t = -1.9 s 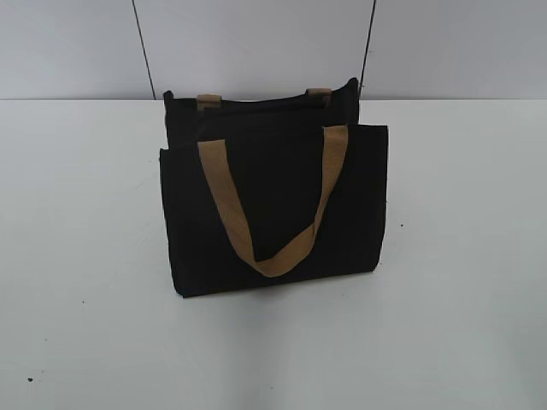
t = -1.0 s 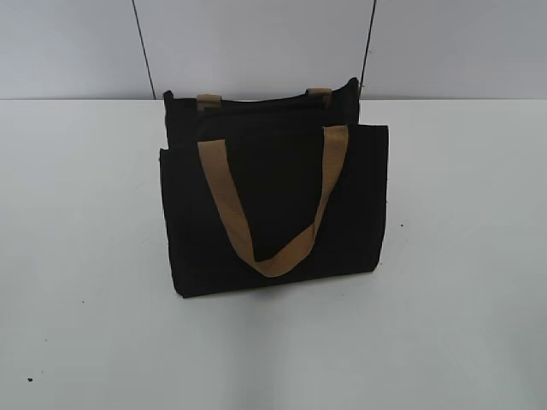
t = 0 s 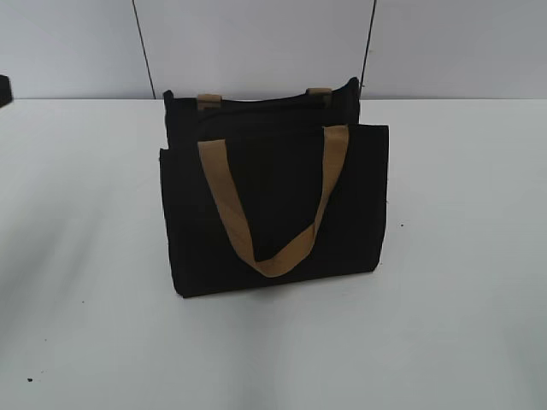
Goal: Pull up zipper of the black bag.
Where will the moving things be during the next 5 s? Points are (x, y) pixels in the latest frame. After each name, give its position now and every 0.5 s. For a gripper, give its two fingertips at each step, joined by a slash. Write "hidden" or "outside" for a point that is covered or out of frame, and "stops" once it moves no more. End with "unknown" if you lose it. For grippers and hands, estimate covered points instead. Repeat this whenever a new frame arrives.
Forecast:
silver zipper pull with ring: hidden hidden hidden hidden hidden hidden (163, 159) (144, 107) (163, 110) (167, 115) (168, 115)
robot's left gripper: outside/(4, 89) (54, 131)/(89, 135) (94, 168)/(124, 178) (145, 215)/(168, 229) (172, 209)/(193, 224) (189, 200)/(205, 212) (190, 204)/(192, 205) (136, 117)/(138, 119) (115, 79)/(118, 80) stops
robot's right gripper: outside outside outside outside outside outside outside outside outside outside (414, 154)/(442, 132)

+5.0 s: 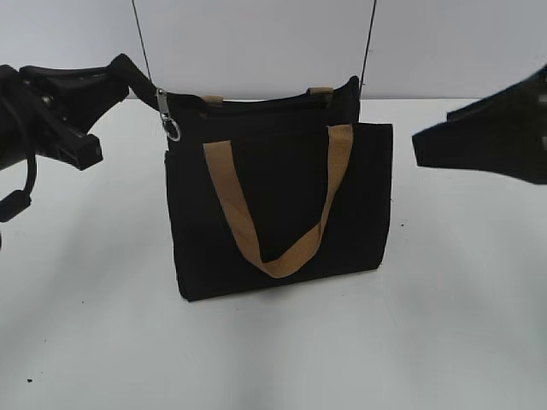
silver zipper pull with ring: (168, 115) (168, 115) (167, 114) (166, 113) (166, 113) (168, 112) (168, 106) (170, 103) (171, 108) (214, 111) (305, 101)
robot's left gripper: (119, 80)/(121, 81) (119, 80)/(121, 81) (119, 78)/(121, 80) (119, 78)/(121, 79) (119, 78)/(121, 79) (119, 78)/(121, 79) (119, 80)/(121, 81) (117, 97)/(119, 99) (111, 129)/(113, 131) (110, 134)/(112, 135) (102, 149)/(104, 150)
robot's right gripper: (414, 154)/(442, 132) (247, 143)/(278, 120) (153, 172)/(182, 144) (166, 151)/(190, 132) (173, 146)/(192, 133) (173, 138)/(190, 127) (168, 129)/(182, 122) (176, 119)/(176, 119) (186, 122)/(186, 122) (225, 104)/(225, 104) (332, 105)/(332, 105)

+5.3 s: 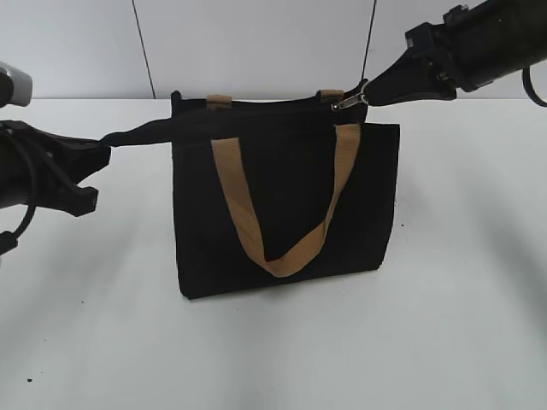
silver zipper pull with ring: (352, 99) (344, 106) (334, 114) stops
robot's left gripper: (101, 151)/(103, 152) (80, 155)/(104, 164) (5, 167)/(55, 172) outside outside stops
robot's right gripper: (371, 98)/(371, 98) (366, 81)/(386, 86) (380, 33)/(414, 45) (477, 107)/(511, 103) outside outside stops

